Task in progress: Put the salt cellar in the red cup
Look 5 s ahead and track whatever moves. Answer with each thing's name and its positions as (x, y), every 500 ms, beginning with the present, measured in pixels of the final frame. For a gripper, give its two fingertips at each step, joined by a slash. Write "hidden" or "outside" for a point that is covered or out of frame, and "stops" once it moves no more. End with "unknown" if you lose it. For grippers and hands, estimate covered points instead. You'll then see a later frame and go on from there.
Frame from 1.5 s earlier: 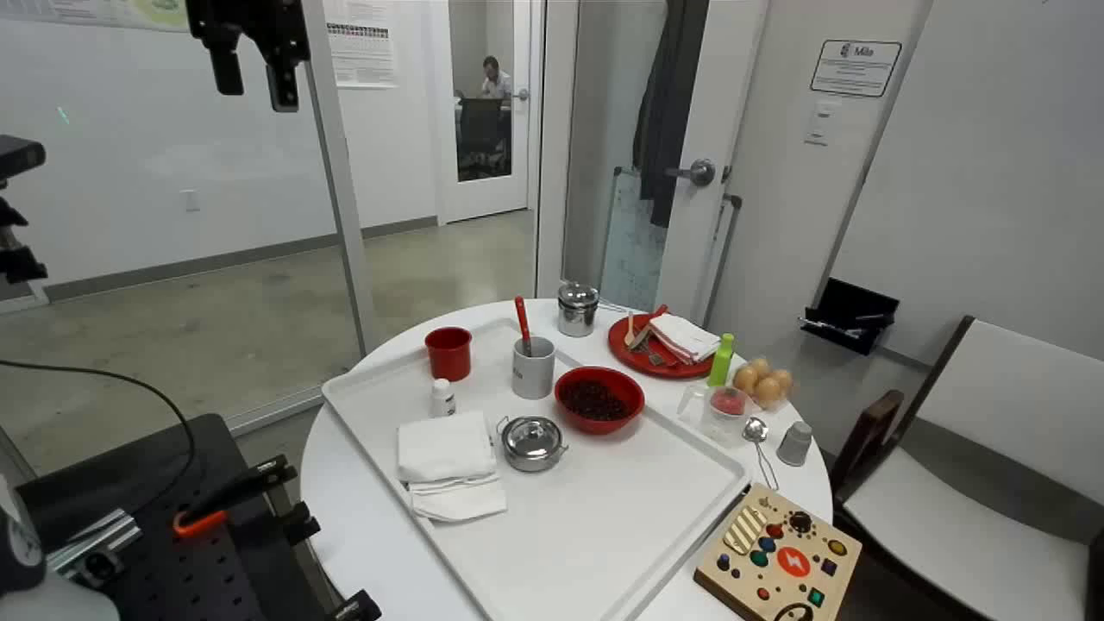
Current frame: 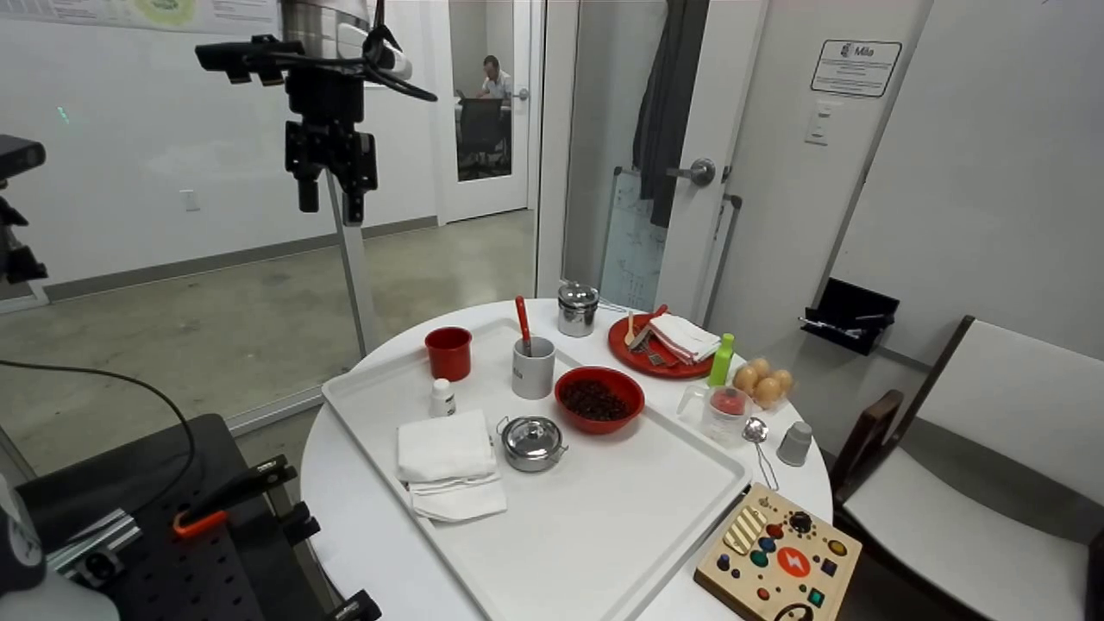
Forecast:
gripper: (352, 228)/(312, 214) (386, 286)/(348, 272) (415, 341)/(380, 326) (428, 375)/(398, 358) (432, 375)/(403, 357) (437, 384)/(409, 366) (445, 385)/(417, 367) (450, 397)/(423, 378) (449, 404)/(429, 390) (445, 403)/(433, 394) (448, 395)/(436, 386)

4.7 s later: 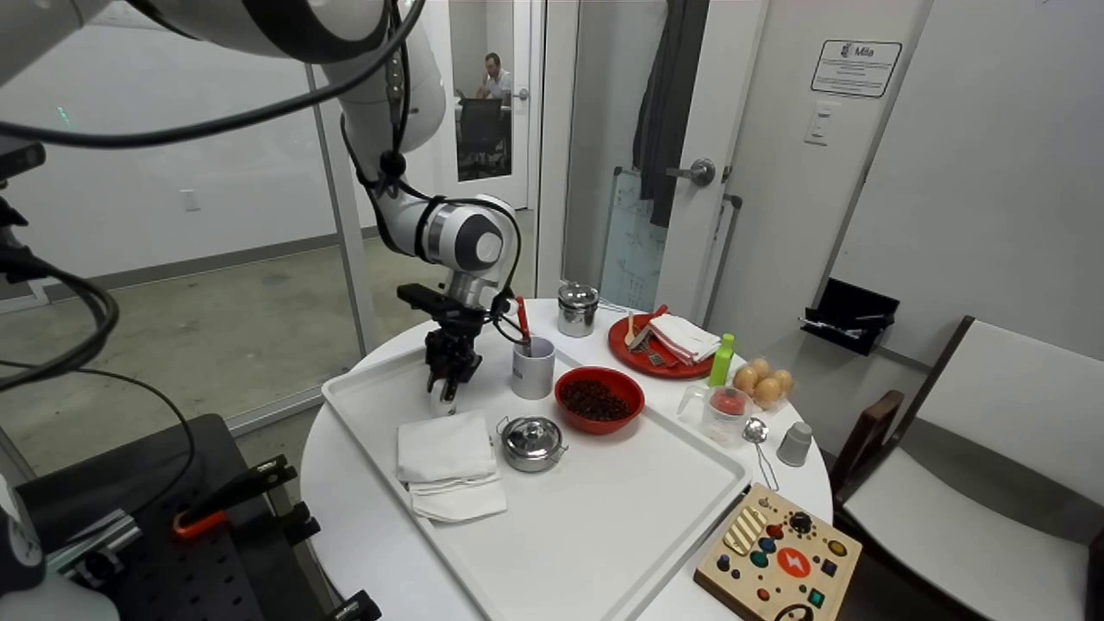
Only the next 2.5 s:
small white salt cellar: (442, 398) (448, 379) (444, 355) (436, 330) (438, 327) (445, 337)
gripper: (444, 402)/(433, 394) (450, 385)/(439, 377) (446, 352)/(434, 345) (434, 328)/(421, 322) (442, 321)/(428, 317) (450, 335)/(436, 332)

